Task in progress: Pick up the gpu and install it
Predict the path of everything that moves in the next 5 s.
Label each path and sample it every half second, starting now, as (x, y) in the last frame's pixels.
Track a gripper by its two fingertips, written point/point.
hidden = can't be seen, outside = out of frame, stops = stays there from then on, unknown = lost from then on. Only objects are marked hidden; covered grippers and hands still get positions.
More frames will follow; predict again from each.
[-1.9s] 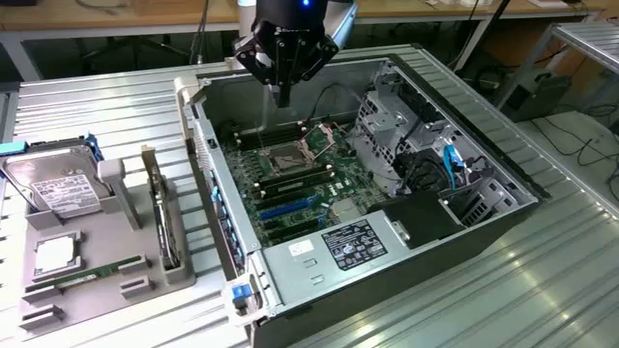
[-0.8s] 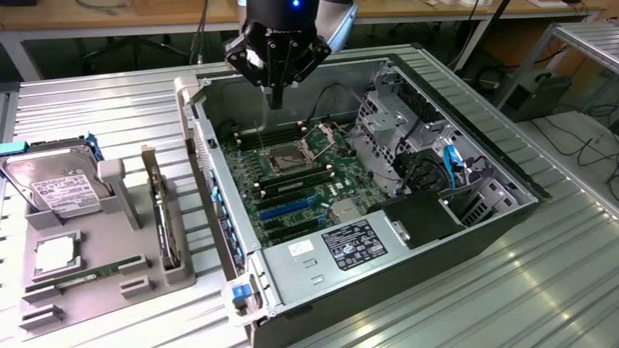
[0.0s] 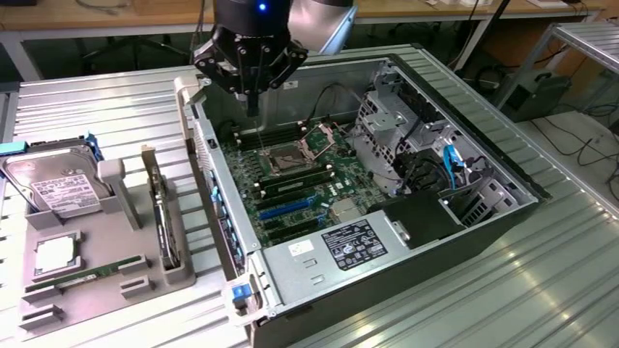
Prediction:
gripper: (250, 113)/(250, 113) (231, 118)/(230, 119) (208, 126)/(208, 126) (191, 133)/(191, 133) (169, 144)/(169, 144) (157, 156)/(157, 156) (152, 168)/(151, 168) (152, 168)/(151, 168) (152, 168)/(151, 168) (153, 168)/(150, 169) (166, 165)/(136, 171)

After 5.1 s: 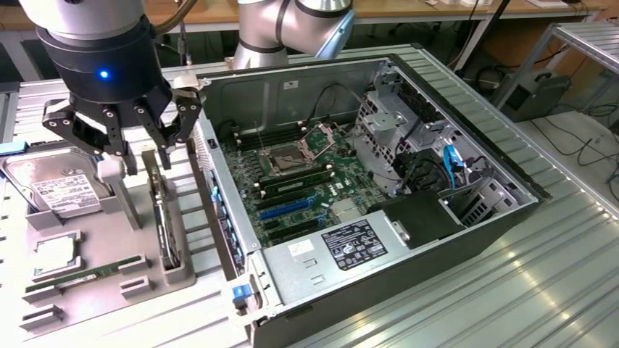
gripper: (166, 165)/(136, 171) (165, 168)/(135, 174) (161, 176)/(132, 181) (162, 183)/(133, 188) (163, 188)/(135, 194) (165, 196)/(138, 201) (167, 202)/(141, 207) (169, 207)/(143, 212) (170, 211)/(145, 216) (172, 216)/(147, 221) (174, 219)/(149, 224)

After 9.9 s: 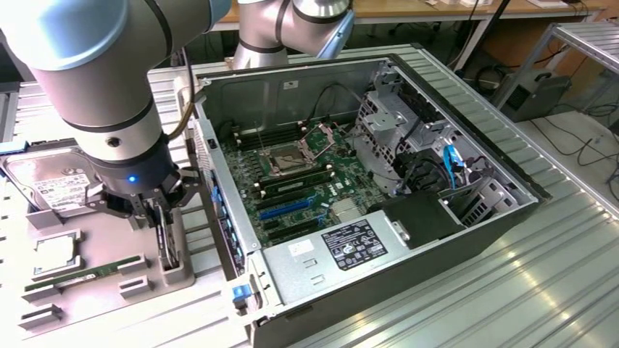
graphics card: (162, 217) (162, 217) (162, 217) (162, 217) (162, 216) (162, 216) (160, 210) (158, 204) (154, 194) (152, 182) (153, 168)
gripper: (168, 221)/(156, 224) (168, 221)/(156, 224) (168, 221)/(156, 224) (168, 221)/(156, 224) (168, 221)/(156, 224) (168, 219)/(155, 222) (166, 213)/(153, 216) (163, 203)/(150, 206) (160, 190)/(146, 193) (159, 175)/(144, 178) (160, 159)/(145, 162)

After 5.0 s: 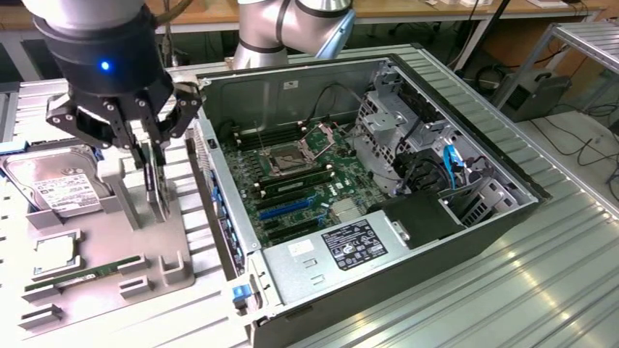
graphics card: (153, 168) (159, 154) (169, 143) (184, 137) (200, 131) (222, 128) (245, 127) (266, 127) (282, 129) (295, 132) (308, 135)
gripper: (160, 159)/(145, 162) (163, 144)/(148, 147) (175, 132)/(159, 134) (194, 124)/(178, 127) (210, 119)/(195, 122) (230, 116)/(215, 118) (251, 114)/(237, 115) (270, 115)/(257, 117) (292, 119)/(280, 120) (311, 122)/(300, 124) (319, 127)/(309, 129)

